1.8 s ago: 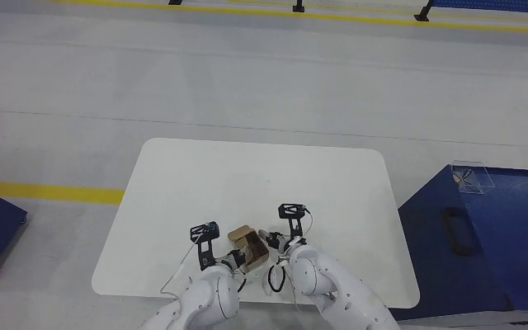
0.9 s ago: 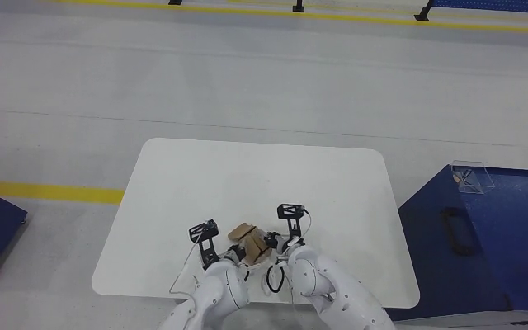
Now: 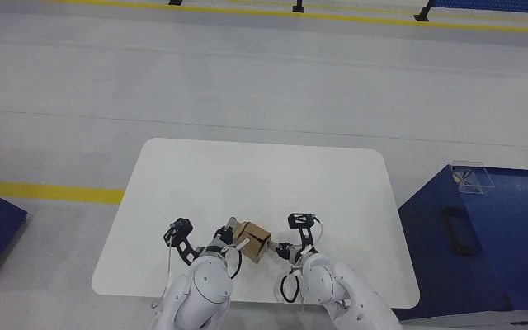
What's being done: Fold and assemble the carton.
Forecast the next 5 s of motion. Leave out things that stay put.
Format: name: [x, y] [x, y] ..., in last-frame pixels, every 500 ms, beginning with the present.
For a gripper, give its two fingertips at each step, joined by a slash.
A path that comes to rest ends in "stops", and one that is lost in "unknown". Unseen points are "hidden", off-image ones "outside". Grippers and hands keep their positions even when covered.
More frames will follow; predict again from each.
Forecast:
small brown cardboard box: [252, 242] [247, 233] [246, 233] [245, 234] [242, 234] [242, 234] [246, 233] [250, 231] [256, 231] [268, 233] [269, 233]
robot's left gripper: [205, 251]/[235, 216] [205, 251]/[235, 216] [220, 251]/[237, 213] [239, 257]/[228, 220] [229, 250]/[212, 223] [222, 245]/[207, 219] [210, 229]/[193, 209] [229, 224]/[220, 206] [227, 219]/[228, 194] [250, 247]/[260, 221] [249, 246]/[258, 219]
robot's right gripper: [266, 243]/[305, 242] [258, 218]/[296, 223] [265, 200]/[297, 214] [252, 210]/[290, 214] [243, 215]/[283, 216] [241, 225]/[280, 223] [239, 228]/[278, 225] [251, 219]/[290, 221] [278, 213]/[314, 225] [278, 213]/[314, 225] [288, 207]/[320, 224]

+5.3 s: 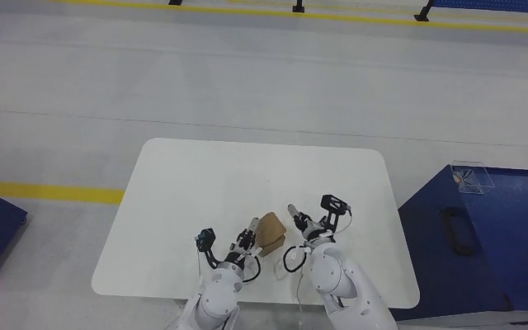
robot's left gripper: [241, 244]/[257, 217] [249, 241]/[260, 222] [252, 240]/[260, 226] [253, 242]/[262, 225] [253, 242]/[263, 226] [254, 241]/[262, 228] [254, 241]/[262, 227] [244, 241]/[260, 220] [237, 228]/[269, 223] [248, 223]/[286, 249] [256, 223]/[274, 233]
robot's right gripper: [287, 205]/[320, 222] [281, 212]/[317, 224] [271, 217]/[306, 227] [274, 216]/[310, 225] [274, 217]/[309, 226] [276, 214]/[310, 225] [273, 217]/[309, 226] [272, 216]/[307, 226] [283, 207]/[315, 222] [300, 203]/[330, 223] [300, 203]/[330, 223]

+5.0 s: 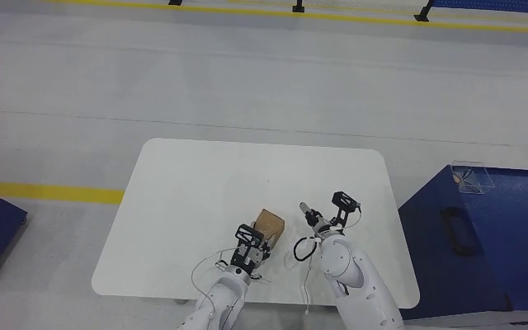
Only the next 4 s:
small brown cardboard box: [267, 230] [268, 237] [264, 240] [258, 240] stops
robot's left gripper: [256, 223]/[274, 233] [258, 236]/[269, 228] [233, 232]/[252, 214] [248, 220]/[278, 228] [260, 229]/[260, 229] [263, 228]/[264, 228] [258, 229]/[259, 229] [247, 222]/[263, 222] [234, 227]/[275, 228]

